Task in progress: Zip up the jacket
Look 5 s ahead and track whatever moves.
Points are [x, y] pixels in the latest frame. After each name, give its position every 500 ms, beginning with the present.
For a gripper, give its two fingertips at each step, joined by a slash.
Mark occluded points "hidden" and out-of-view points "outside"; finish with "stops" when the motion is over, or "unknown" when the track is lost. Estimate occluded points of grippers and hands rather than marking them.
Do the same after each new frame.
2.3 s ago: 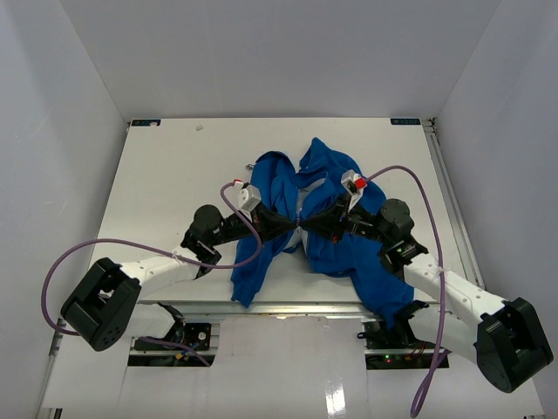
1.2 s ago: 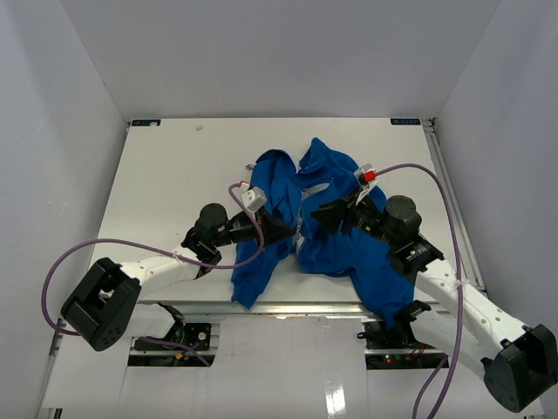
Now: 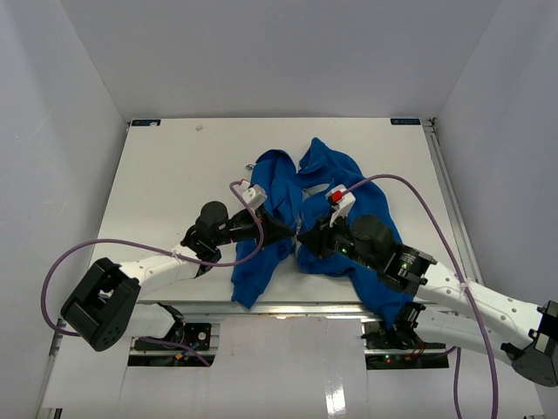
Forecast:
robot's right gripper: [297, 236]/[301, 234] [294, 238]/[300, 235] [294, 234]/[299, 231] [297, 229]/[297, 229] [297, 221]/[297, 221] [297, 215]/[297, 215] [293, 209]/[304, 203] [301, 242]/[305, 229] [300, 241]/[304, 227] [302, 237]/[306, 224] [303, 242]/[307, 229]

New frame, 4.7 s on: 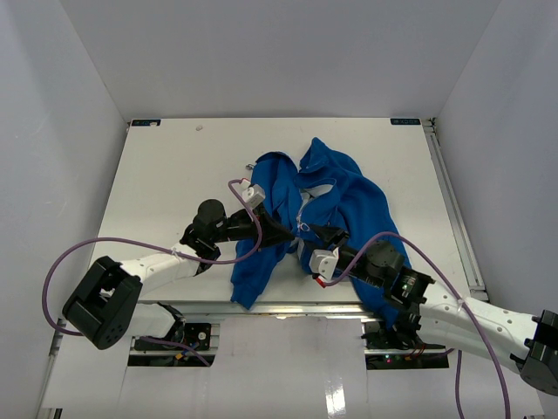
robot's left gripper: [294, 236]/[294, 236] [294, 237]/[294, 237] [294, 237]/[294, 237] [295, 235]/[295, 235] [295, 236]/[295, 236] [294, 236]/[294, 236] [294, 235]/[294, 235] [294, 236]/[294, 236] [294, 238]/[294, 238] [294, 238]/[294, 238] [283, 228]/[284, 229]
robot's right gripper: [303, 239]/[307, 226] [303, 244]/[307, 230] [299, 237]/[303, 225] [302, 238]/[308, 224] [300, 241]/[305, 227] [297, 236]/[302, 224] [302, 225]/[305, 218] [301, 225]/[306, 216] [297, 229]/[303, 217] [296, 221]/[297, 219] [292, 228]/[293, 226]

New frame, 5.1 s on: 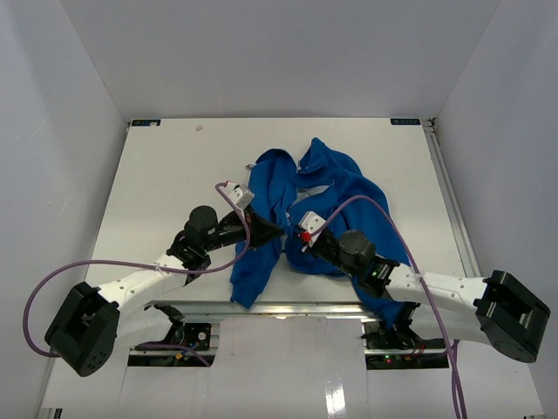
blue jacket: [323, 227] [323, 227] [323, 227] [323, 227] [323, 227] [322, 227] [321, 228] [316, 231] [313, 229] [312, 223] [309, 224]
robot's left gripper: [283, 230]/[283, 230] [282, 232]/[282, 232] [282, 233]/[282, 233] [282, 234]/[282, 234] [281, 234]/[281, 234] [278, 233]/[278, 233] [272, 235]/[272, 235] [255, 230]/[255, 230] [234, 218]/[234, 218] [229, 207]/[229, 207] [227, 200]/[227, 200]
robot's right gripper: [290, 230]/[292, 227] [287, 233]/[292, 227] [291, 223]/[293, 220] [286, 225]/[290, 221] [291, 214]/[291, 214] [295, 203]/[295, 203] [306, 179]/[306, 179] [313, 169]/[313, 169] [320, 150]/[320, 150] [326, 133]/[326, 133] [323, 145]/[323, 145]

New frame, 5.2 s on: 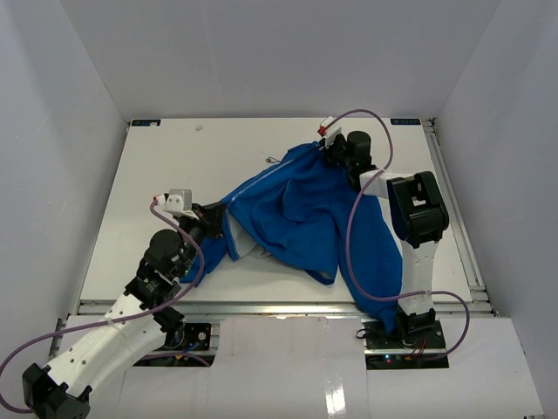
blue jacket: [308, 225] [308, 220] [311, 214] [311, 212] [309, 210] [313, 212] [314, 212] [316, 205] [318, 191] [320, 189] [321, 187]
robot's left gripper: [222, 201]/[222, 201] [208, 198]/[208, 198] [214, 192]/[214, 192] [213, 198]/[213, 198] [238, 226]/[238, 226] [252, 224]/[262, 228] [216, 185]/[233, 186] [197, 216]/[211, 210] [212, 200]/[224, 199] [245, 201]/[260, 206] [256, 220]/[275, 238]
robot's right gripper: [322, 146]/[322, 146] [341, 126]/[341, 126] [356, 116]/[356, 116] [358, 121]/[358, 121] [348, 110]/[348, 110] [341, 113]/[353, 107] [361, 133]/[378, 135] [360, 215]/[375, 222] [372, 163]/[387, 170] [341, 171]/[367, 174] [347, 214]/[372, 213]

